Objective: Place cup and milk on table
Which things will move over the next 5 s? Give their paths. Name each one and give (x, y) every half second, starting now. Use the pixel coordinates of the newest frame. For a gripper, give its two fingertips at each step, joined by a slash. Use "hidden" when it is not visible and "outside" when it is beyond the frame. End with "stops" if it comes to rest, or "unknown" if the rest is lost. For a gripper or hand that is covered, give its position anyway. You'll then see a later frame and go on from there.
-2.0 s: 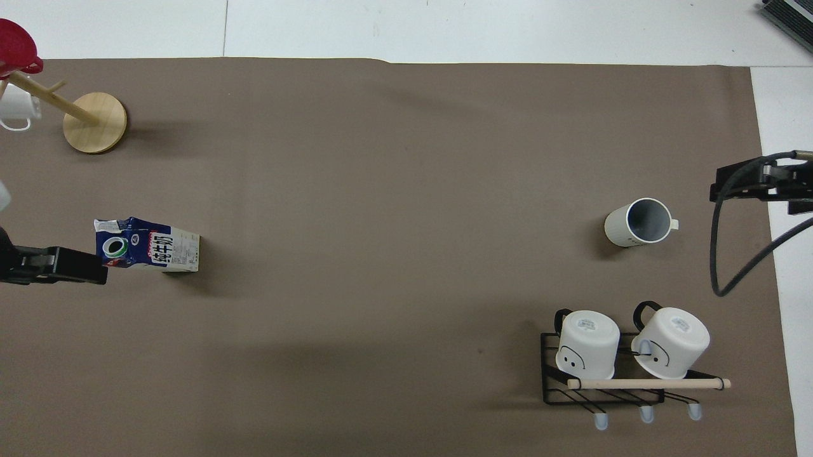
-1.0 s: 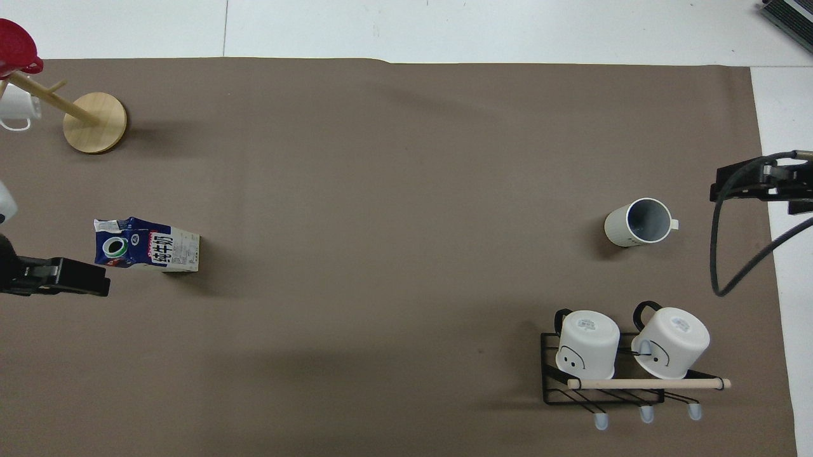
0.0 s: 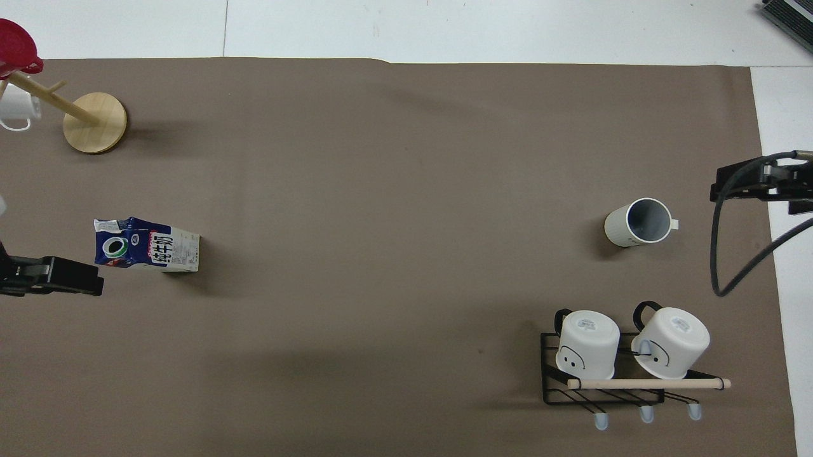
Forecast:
robot's right gripper: (792, 205)/(717, 193) (792, 204)/(717, 194) (792, 203)/(717, 195) (792, 203)/(717, 195) (792, 203)/(717, 195) (792, 201)/(717, 193) (792, 200)/(717, 192) (787, 198)/(713, 191) (766, 193)/(697, 185) (725, 197)/(664, 191) (691, 214)/(637, 208)

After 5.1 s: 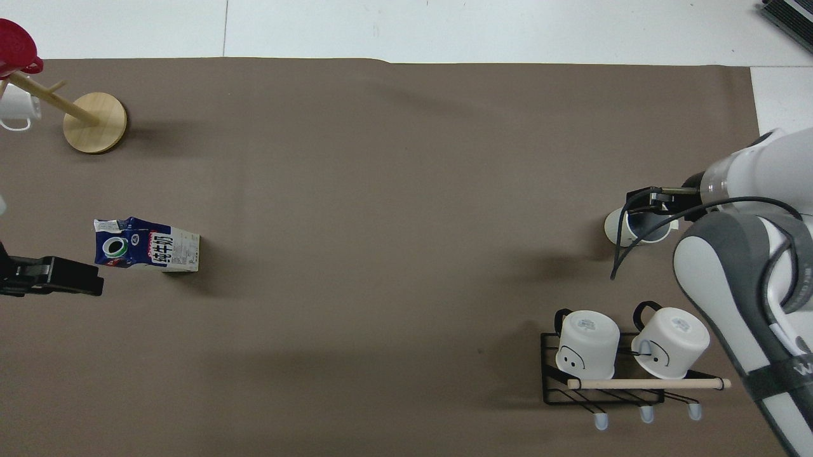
white cup with grey interior: (639, 222) (639, 222) (639, 222) (638, 221) (632, 212) (559, 211) hidden hidden hidden (450, 234) (450, 234)
robot's left gripper: (94, 286)/(21, 288) (94, 286)/(21, 288) (95, 286)/(22, 288) (95, 286)/(22, 288) (98, 288)/(26, 290) (102, 289)/(31, 292) (118, 279)/(51, 282) (132, 248)/(70, 250) (136, 240)/(78, 240) (149, 237)/(94, 237) (143, 237)/(107, 237)
robot's right gripper: (686, 213)/(632, 208) (662, 207)/(613, 202) (648, 216)/(602, 212) (628, 219)/(611, 217) (619, 210)/(616, 210) (540, 203)/(538, 203) (456, 218)/(454, 218) (432, 229)/(430, 228) (441, 231)/(423, 226) (479, 209)/(431, 193) (608, 182)/(549, 162)

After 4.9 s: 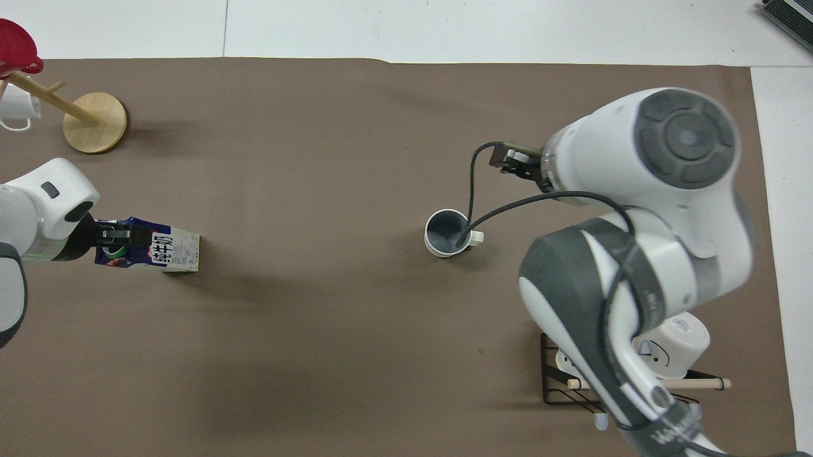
blue and white milk carton: (147, 245) (150, 246) (163, 242) (251, 234) (316, 232) (342, 234) (351, 236) (343, 237) stops
robot's left gripper: (145, 237)/(103, 237) (141, 237)/(109, 237) (150, 232)/(123, 234) (241, 220)/(215, 225) (317, 220)/(290, 225) (348, 219)/(321, 223) (356, 219)/(330, 223) (349, 224)/(324, 227) (355, 219)/(308, 225) (315, 210)/(257, 219) (192, 220)/(125, 226)
robot's right gripper: (562, 187)/(507, 167) (750, 206)/(681, 192) (797, 224)/(723, 211) (805, 213)/(728, 200) stops

